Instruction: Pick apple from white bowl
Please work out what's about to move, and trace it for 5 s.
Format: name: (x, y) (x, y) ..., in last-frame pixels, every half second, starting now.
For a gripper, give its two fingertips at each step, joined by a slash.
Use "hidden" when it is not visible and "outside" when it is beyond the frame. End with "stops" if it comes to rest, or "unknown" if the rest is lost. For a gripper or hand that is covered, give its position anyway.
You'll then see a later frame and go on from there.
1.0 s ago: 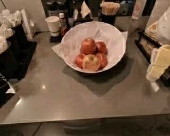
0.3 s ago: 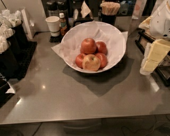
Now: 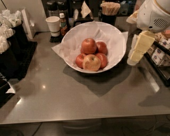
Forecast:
robot gripper with yellow fingers: (131, 63)/(127, 20) (118, 55)/(114, 14) (117, 54)/(115, 13) (108, 50)/(107, 14) (99, 47)/(99, 14) (93, 45)/(93, 16) (90, 46)/(91, 20) (89, 47)/(89, 24) (88, 49)/(89, 27) (89, 52)/(89, 30) (89, 53)/(89, 33)

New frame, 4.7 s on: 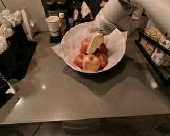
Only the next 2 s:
red apple: (89, 46) (89, 46) (89, 45) (91, 42) (93, 38)
robot gripper with yellow fingers: (89, 53)/(89, 31) (89, 54)/(89, 35) (89, 53)/(90, 36) (91, 51)/(91, 35) (95, 47)/(94, 29)

